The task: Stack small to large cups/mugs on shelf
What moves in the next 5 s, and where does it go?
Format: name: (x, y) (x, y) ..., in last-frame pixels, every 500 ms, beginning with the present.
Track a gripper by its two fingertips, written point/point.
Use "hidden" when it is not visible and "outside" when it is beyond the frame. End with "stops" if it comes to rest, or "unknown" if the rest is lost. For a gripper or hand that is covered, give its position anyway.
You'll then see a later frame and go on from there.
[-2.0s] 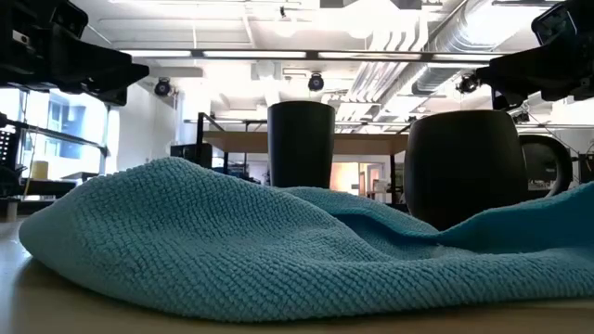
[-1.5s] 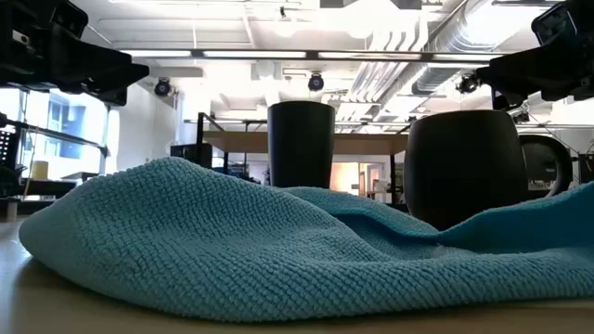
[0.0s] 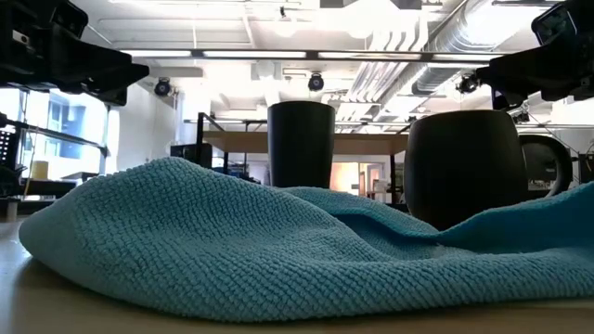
robot's left gripper: (147, 72)/(131, 62) (140, 64)/(121, 46) (138, 50)/(121, 22) (138, 51)/(121, 22) (139, 50)/(123, 21) (138, 40)/(124, 9) (85, 9)/outside (32, 0)/outside (39, 43)/outside outside outside
robot's right gripper: (487, 66)/(476, 74) (487, 66)/(476, 74) (487, 66)/(476, 73) (484, 9)/(474, 26) outside/(480, 8) (485, 2)/(475, 19) (482, 6)/(473, 22) (479, 10)/(471, 26) (475, 16)/(468, 32) stops

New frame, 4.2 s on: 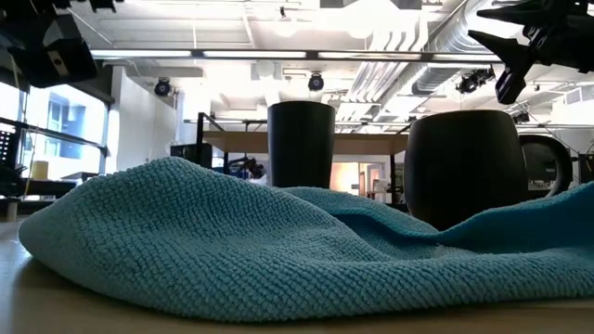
robot's left gripper: (33, 48)/outside outside outside outside outside outside outside outside outside outside outside

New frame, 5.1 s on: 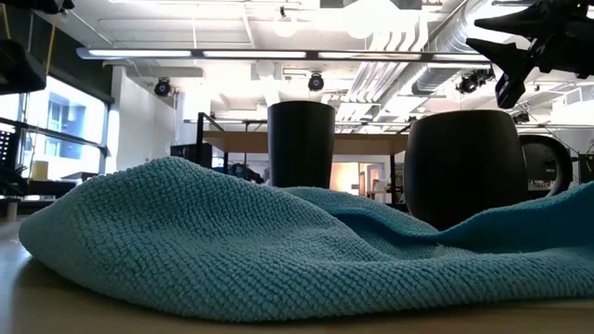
small green cup: hidden hidden hidden hidden hidden (95, 48) (225, 16) (264, 14) (257, 35) (252, 64) (247, 88)
robot's left gripper: outside outside outside outside outside (136, 9)/(136, 9) outside outside (250, 27)/(250, 27) (243, 65)/(243, 65) (240, 77)/(240, 77)
robot's right gripper: (473, 25)/(466, 40) (473, 25)/(466, 40) (473, 26)/(466, 40) (473, 26)/(466, 40) (473, 27)/(466, 41) (473, 27)/(465, 41) (469, 42)/(463, 57) (469, 45)/(463, 60) (470, 39)/(464, 54) (478, 11)/(469, 26) (475, 15)/(468, 30)

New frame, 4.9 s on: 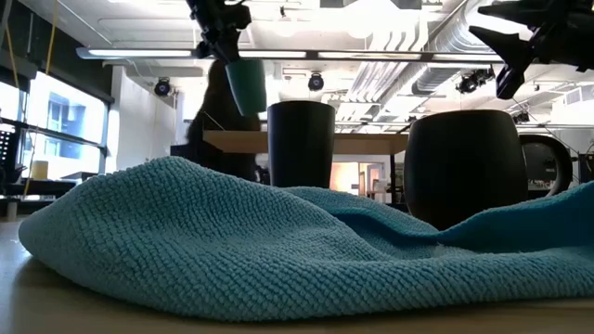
small green cup: (247, 86) (248, 94) (249, 101) (255, 103) (257, 107) stops
robot's left gripper: (240, 73)/(240, 73) (242, 87)/(242, 87) (246, 88)/(246, 88) (251, 91)/(251, 91) (252, 96)/(252, 96) (252, 99)/(252, 99) (252, 99)/(253, 98) (250, 100)/(253, 98) (251, 101)/(257, 96) (252, 80)/(259, 74) (254, 34)/(257, 18)
robot's right gripper: (476, 13)/(469, 28) (474, 18)/(467, 33) (472, 24)/(465, 39) stops

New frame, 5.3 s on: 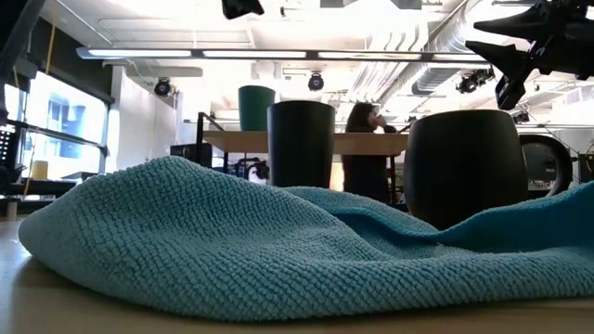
robot's left gripper: (263, 15)/outside (290, 31)/(290, 17) (292, 75)/(293, 62) (301, 80)/(303, 67) (306, 101)/(307, 89) (305, 118)/(306, 107) (302, 119)/(303, 108) (299, 121)/(300, 111) (300, 133)/(300, 124) (303, 137)/(304, 135) (297, 137)/(297, 137)
robot's right gripper: (472, 28)/(465, 43) (472, 29)/(465, 44) (471, 37)/(464, 51) (471, 37)/(464, 51) (469, 40)/(463, 54) (482, 54)/(473, 68) (485, 69)/(474, 79) stops

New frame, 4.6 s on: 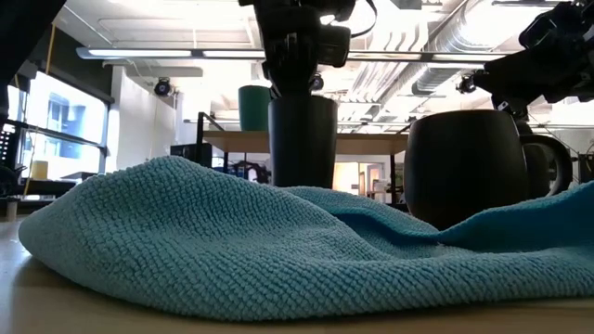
tall black tumbler: (303, 154) (293, 154) (309, 104) (314, 72) (312, 70) (309, 74) (307, 76) (304, 78) (301, 82) (299, 82) (303, 87)
robot's left gripper: (303, 136)/(303, 136) (296, 136)/(296, 136) (310, 86)/(310, 86) (309, 45)/(309, 45) (306, 50)/(306, 50) (302, 49)/(302, 49) (300, 51)/(300, 51) (290, 60)/(290, 60) (288, 64)/(288, 64) (286, 64)/(286, 64) (295, 56)/(295, 56)
robot's right gripper: (482, 69)/(473, 80) (482, 69)/(473, 80) (482, 69)/(473, 80) (482, 69)/(473, 80) (482, 69)/(473, 80) (480, 70)/(471, 81) (478, 71)/(470, 82) (474, 73)/(467, 83) stops

